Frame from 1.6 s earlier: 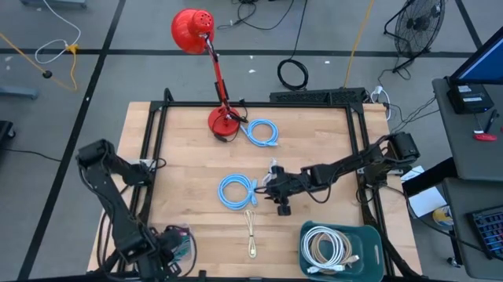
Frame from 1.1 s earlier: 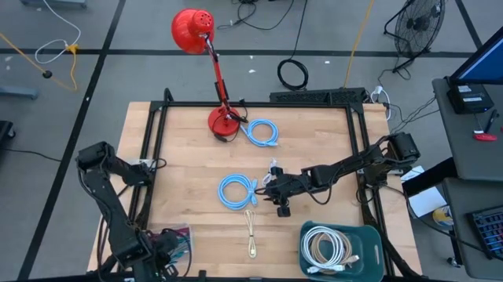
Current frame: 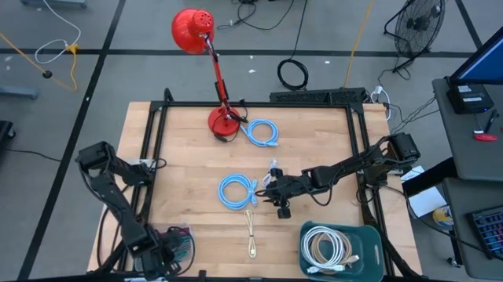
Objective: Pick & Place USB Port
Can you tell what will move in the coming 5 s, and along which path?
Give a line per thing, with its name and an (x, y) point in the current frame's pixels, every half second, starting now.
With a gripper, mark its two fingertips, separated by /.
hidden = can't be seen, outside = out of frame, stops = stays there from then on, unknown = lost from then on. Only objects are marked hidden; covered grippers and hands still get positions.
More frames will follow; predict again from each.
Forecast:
robot's left gripper: (170, 262)/(170, 263) (169, 261)/(169, 261) (167, 256)/(167, 257) (166, 252)/(166, 252) (167, 250)/(168, 252) (168, 250)/(170, 253) (165, 250)/(168, 255) (161, 248)/(164, 254) (164, 243)/(167, 250) (170, 209)/(174, 215) (199, 179)/(204, 184)
robot's right gripper: (263, 201)/(263, 196) (263, 201)/(263, 196) (263, 201)/(263, 196) (263, 201)/(262, 196) (263, 201)/(262, 196) (263, 201)/(262, 196) (263, 201)/(262, 196) (263, 201)/(262, 196) (263, 201)/(262, 196) (262, 199)/(262, 195) (270, 177)/(271, 172)

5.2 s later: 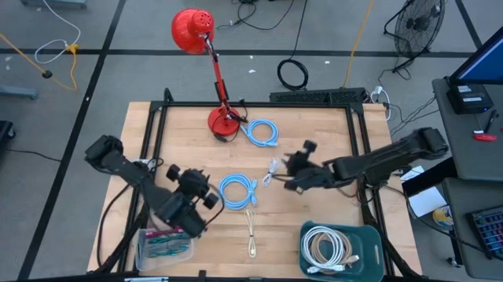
light blue coiled cable: (261, 132) (261, 132) (261, 132) (261, 132) (261, 132) (261, 132) (261, 133) (260, 134) (264, 130) (282, 127) (301, 159)
robot's left gripper: (202, 170)/(208, 174) (209, 150)/(216, 153) (216, 139)/(222, 142) (217, 144)/(223, 147) (218, 152)/(224, 156) (218, 154)/(224, 159) stops
robot's right gripper: (282, 160)/(284, 155) (308, 136)/(312, 132) (309, 117)/(313, 113) (278, 111)/(281, 108) (261, 134)/(263, 125) (260, 147)/(261, 137) (258, 151)/(259, 142) (259, 150)/(260, 145) (264, 143)/(264, 143) (278, 138)/(278, 137) (329, 167)/(329, 167)

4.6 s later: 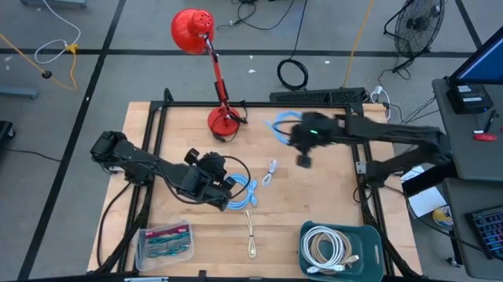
light blue coiled cable: (287, 127) (304, 167) (321, 208) (337, 238) (348, 248) (353, 250) (352, 251) (355, 252) stops
robot's left gripper: (218, 156)/(223, 161) (218, 155)/(223, 160) (218, 154)/(223, 159) (217, 144)/(222, 149) (216, 138)/(221, 143) (218, 137)/(223, 142) (219, 138)/(224, 143) (220, 146)/(225, 151) (220, 166)/(225, 171) (219, 178)/(223, 184) (218, 178)/(223, 184)
robot's right gripper: (287, 142)/(287, 142) (331, 177)/(331, 177) (335, 234)/(335, 234) (348, 266)/(348, 266) (356, 267)/(356, 266) (358, 270)/(359, 266) (352, 273)/(352, 265) (329, 221)/(328, 211) (298, 177)/(299, 168) (281, 149)/(282, 143) (274, 162)/(274, 156)

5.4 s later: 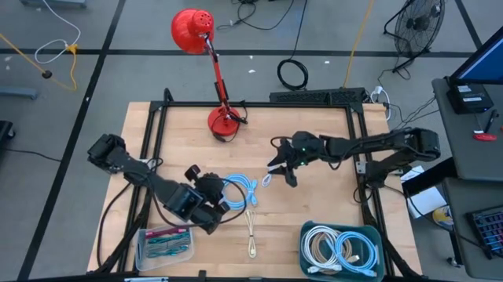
small white USB cable: (270, 172) (270, 172) (270, 172) (270, 172) hidden hidden (266, 158) (270, 161) (280, 177) (286, 187) (282, 196)
robot's left gripper: (219, 178)/(224, 184) (236, 199)/(240, 205) (239, 196)/(242, 201) (239, 195)/(242, 201) (240, 194)/(243, 200) (240, 196)/(243, 201) (240, 195)/(243, 200) (236, 176)/(239, 183) (250, 169)/(253, 176) (263, 206)/(263, 214) (269, 201)/(269, 209)
robot's right gripper: (268, 171)/(268, 165) (271, 178)/(270, 172) (278, 180)/(277, 174) (272, 182)/(269, 176) (270, 174)/(268, 168) (271, 170)/(271, 169) (268, 161)/(268, 161) (268, 161)/(268, 161) (286, 185)/(286, 185) (287, 187)/(287, 187) (283, 200)/(283, 200)

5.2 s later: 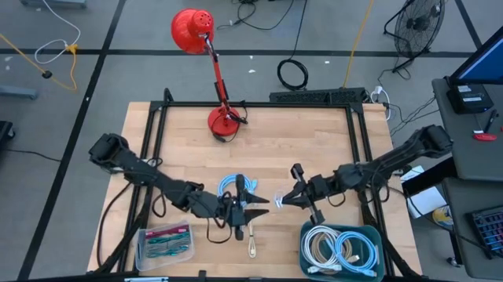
small white USB cable: (279, 200) (276, 199) (274, 197) (271, 194) (272, 188) (239, 190) (201, 215) (172, 243) (165, 246) (173, 248) (176, 249)
robot's left gripper: (270, 201)/(270, 210) (272, 191)/(272, 208) (274, 190)/(273, 208) (274, 189)/(274, 200) (273, 190)/(273, 191) (249, 185)/(250, 186) (203, 222)/(203, 223) (165, 257)/(165, 257) (159, 255)/(159, 256) (164, 260)/(164, 260) (170, 259)/(170, 260)
robot's right gripper: (280, 201)/(280, 201) (277, 201)/(277, 201) (273, 193)/(273, 193) (272, 191)/(272, 191) (274, 191)/(274, 190) (287, 172)/(291, 161) (289, 168)/(295, 155) (289, 168)/(294, 155) (289, 172)/(293, 160) stops

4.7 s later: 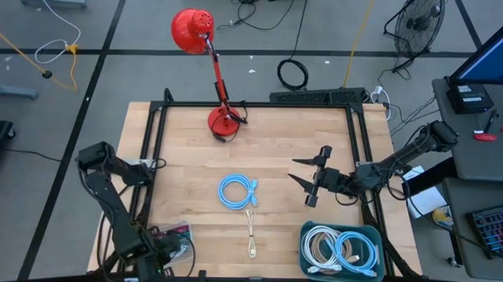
robot's left gripper: (168, 260)/(168, 261) (171, 259)/(171, 259) (171, 263)/(171, 265) (166, 256)/(169, 262) (172, 251)/(172, 251) (174, 249)/(174, 250) (177, 251)/(177, 251) (179, 258)/(179, 258) (176, 249)/(176, 249) (179, 256)/(179, 256) (182, 260)/(182, 260)

